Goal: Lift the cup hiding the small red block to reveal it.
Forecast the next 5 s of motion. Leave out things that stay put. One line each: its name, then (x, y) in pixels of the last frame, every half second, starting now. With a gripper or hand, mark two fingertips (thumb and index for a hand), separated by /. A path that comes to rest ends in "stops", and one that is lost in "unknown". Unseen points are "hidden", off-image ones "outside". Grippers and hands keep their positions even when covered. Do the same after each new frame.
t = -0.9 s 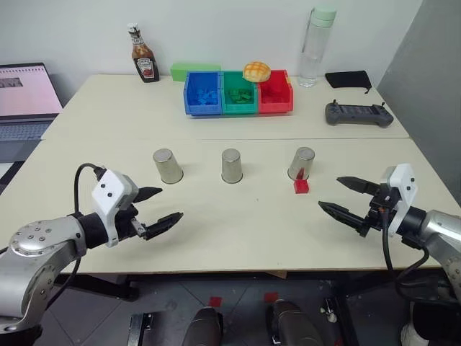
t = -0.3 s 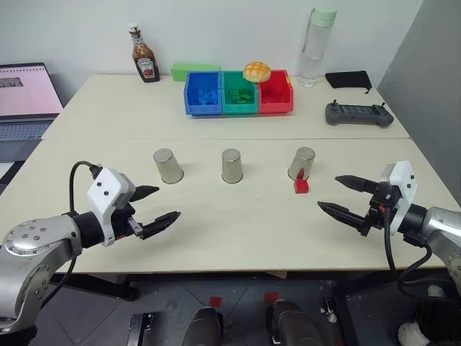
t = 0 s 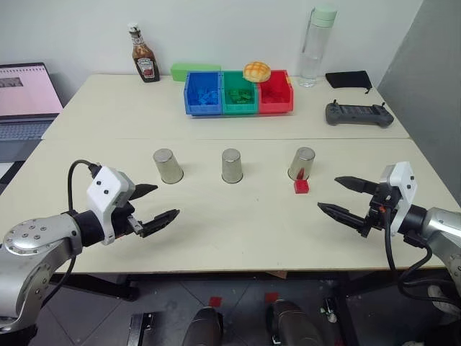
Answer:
small red block: (301, 187) (301, 187) (301, 187) hidden hidden hidden hidden hidden hidden hidden (228, 177)
steel cup: (301, 164) (301, 164) (301, 164) (274, 164) (247, 165) (231, 169) (232, 170) (232, 170) (230, 170) (226, 169) (246, 150)
steel cup: (231, 166) (231, 166) (231, 166) (253, 167) (274, 168) (290, 167) stops
left gripper: (180, 210)/(158, 187) (179, 209)/(157, 186) (181, 210)/(161, 185) (181, 210)/(161, 185) (181, 209)/(161, 185) (180, 206)/(159, 182) (181, 210)/(161, 185) (184, 209)/(166, 184) (185, 208)/(166, 183) (184, 208)/(166, 183) (187, 204)/(167, 179)
right gripper: (317, 204)/(333, 179) (321, 209)/(338, 185) (323, 203)/(341, 179) (318, 203)/(336, 178) (313, 203)/(330, 178) (308, 201)/(324, 175) (279, 189)/(295, 163) (240, 172)/(259, 153) (223, 173)/(238, 157) (216, 171)/(233, 157) (236, 152)/(253, 141)
hand on the right: outside outside (406, 130)/(396, 146) (358, 140)/(349, 155) (310, 150)/(301, 163) (308, 126)/(300, 135) outside outside outside outside outside

